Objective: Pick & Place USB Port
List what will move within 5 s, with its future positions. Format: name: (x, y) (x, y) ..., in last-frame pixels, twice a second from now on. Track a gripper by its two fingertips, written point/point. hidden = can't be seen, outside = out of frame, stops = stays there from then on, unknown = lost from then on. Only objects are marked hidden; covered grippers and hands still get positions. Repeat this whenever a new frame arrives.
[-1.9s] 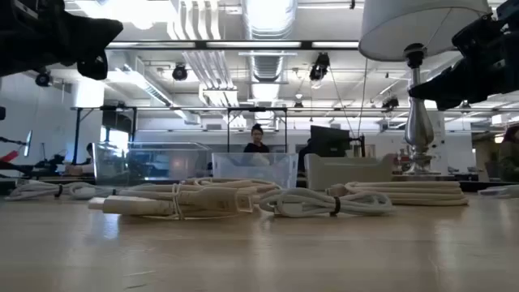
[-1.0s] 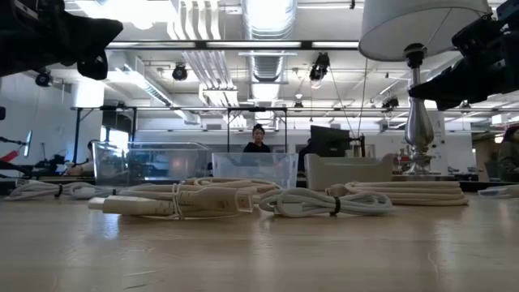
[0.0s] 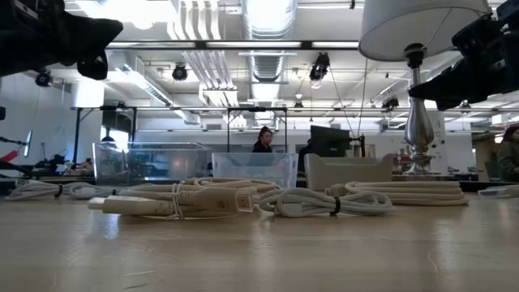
robot's left gripper: (123, 35)/(121, 33) (123, 35)/(121, 33) (123, 35)/(121, 33) (123, 35)/(121, 33) (123, 35)/(121, 33) (123, 35)/(121, 33) (122, 36)/(120, 34) (127, 67)/(118, 58) (135, 64)/(122, 51) (148, 69)/(137, 58) (164, 66)/(154, 56)
robot's right gripper: (412, 94)/(411, 95) (412, 94)/(411, 95) (412, 94)/(411, 95) (412, 94)/(411, 95) (412, 94)/(411, 95) (412, 94)/(411, 95) (412, 94)/(411, 95) (412, 94)/(411, 95) (412, 94)/(411, 95) (407, 38)/(406, 39) (392, 14)/(391, 15)

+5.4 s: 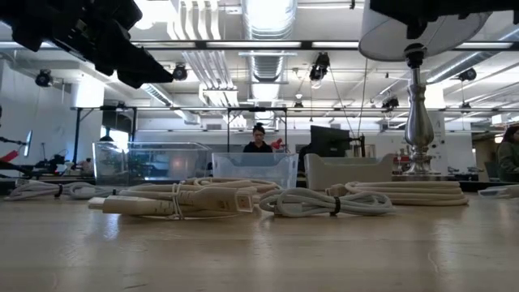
small beige coiled cable: (231, 187) (231, 187) (231, 187) (231, 187) (230, 187) (228, 179) (221, 144) (196, 103) (174, 97) (169, 120) (170, 143)
robot's left gripper: (171, 78)/(162, 69) (188, 86)/(179, 78) (214, 123)/(203, 122) (237, 157)/(230, 159) (228, 192)/(224, 197) (226, 195)/(224, 197) (230, 165)/(230, 165) (203, 92)/(204, 92) (190, 85)/(193, 85) (193, 123)/(195, 123) (193, 141)/(196, 141)
robot's right gripper: (367, 6)/(367, 9) (331, 45)/(331, 52) (321, 85)/(320, 90) (323, 79)/(322, 84) stops

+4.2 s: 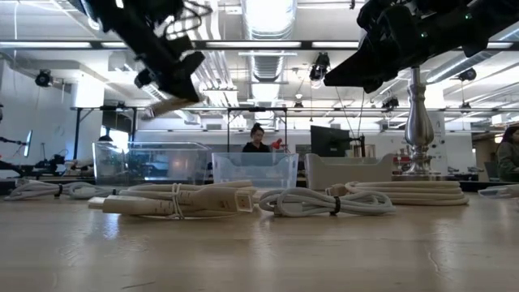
small beige coiled cable: (169, 106) (169, 129) (170, 152) (170, 164) (167, 167) stops
beige coiled cable with large plugs: (177, 200) (177, 200) (177, 200) (177, 200) (177, 200) (177, 200) (177, 200) (177, 200) (174, 200) (177, 170) (205, 100)
robot's left gripper: (192, 101)/(194, 100) (193, 131)/(195, 130) (190, 145)/(195, 145) (188, 147)/(196, 147) (192, 123)/(201, 123) (208, 74)/(207, 64) (205, 102)/(198, 93) (207, 178)/(201, 177) (202, 201)/(198, 202) (214, 153)/(213, 153) (201, 82)/(202, 83)
robot's right gripper: (324, 80)/(324, 83) (324, 80)/(324, 83) (324, 81)/(324, 83) (324, 80)/(324, 83) (324, 80)/(324, 83) (318, 65)/(318, 71) (295, 70)/(295, 78) (288, 78)/(289, 86) (289, 80)/(289, 87) stops

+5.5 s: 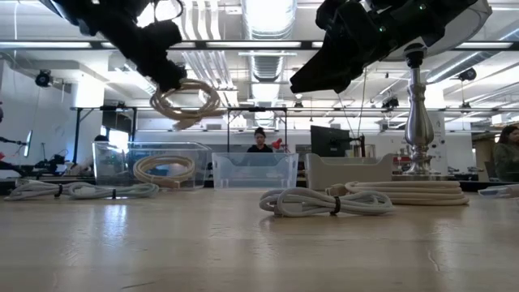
small beige coiled cable: (164, 170) (164, 170) (162, 170) (159, 170) (159, 170) (153, 170) stops
beige coiled cable with large plugs: (187, 102) (157, 124) (150, 138) (143, 153) (142, 161) stops
clear plastic bin: (152, 165) (152, 165) (148, 165) (144, 165) stops
robot's left gripper: (175, 83)/(176, 85) (147, 108)/(148, 110) (138, 110)/(139, 112) (140, 129)/(141, 130) (137, 144)/(137, 146) (138, 136)/(137, 147) (142, 125)/(143, 133) (172, 111)/(171, 108) (182, 101)/(178, 95) (188, 89)/(180, 80) (192, 102)/(181, 93)
robot's right gripper: (291, 83)/(291, 90) (292, 85)/(292, 92) (292, 85)/(292, 92) (292, 86)/(292, 92) (293, 86)/(293, 93) (293, 86)/(293, 93) (293, 86)/(293, 93) (293, 86)/(293, 93) (303, 102)/(303, 108) (304, 102)/(306, 111) (328, 104)/(328, 116)

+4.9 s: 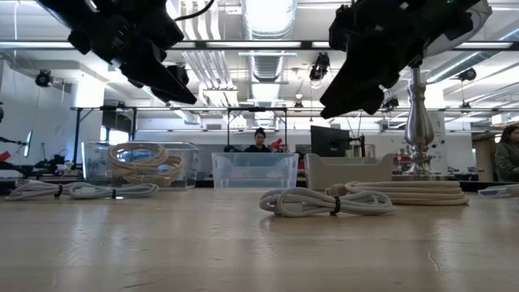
cream coiled cable: (399, 193) (399, 193) (399, 193) (391, 185) (352, 146) (313, 108) (283, 96) (268, 125) (255, 150) (250, 160) (246, 172)
robot's right gripper: (322, 104)/(322, 116) (359, 120)/(360, 133) (373, 146)/(375, 154) (371, 201)/(374, 200) (364, 196)/(365, 195) (300, 127)/(301, 127) (259, 71)/(259, 71) (242, 106)/(242, 106) (228, 136)/(228, 136) (228, 138)/(233, 138) (221, 133)/(232, 134)

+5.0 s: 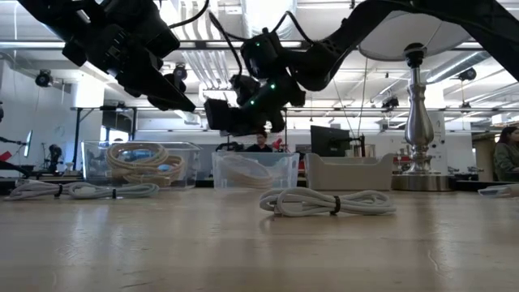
off-white loosely coiled cable: (509, 192) (509, 192) (509, 192) (509, 192) (509, 192) (509, 193) (506, 195) (479, 154) (373, 111) (278, 106) (267, 119)
robot's right gripper: (221, 133)/(232, 134) (220, 108)/(231, 108) (275, 88)/(283, 89) (364, 95)/(363, 103) (509, 137)/(484, 141) outside outside (499, 158)/(498, 158) (355, 96)/(354, 96) (278, 83)/(279, 83) (276, 88)/(276, 88)

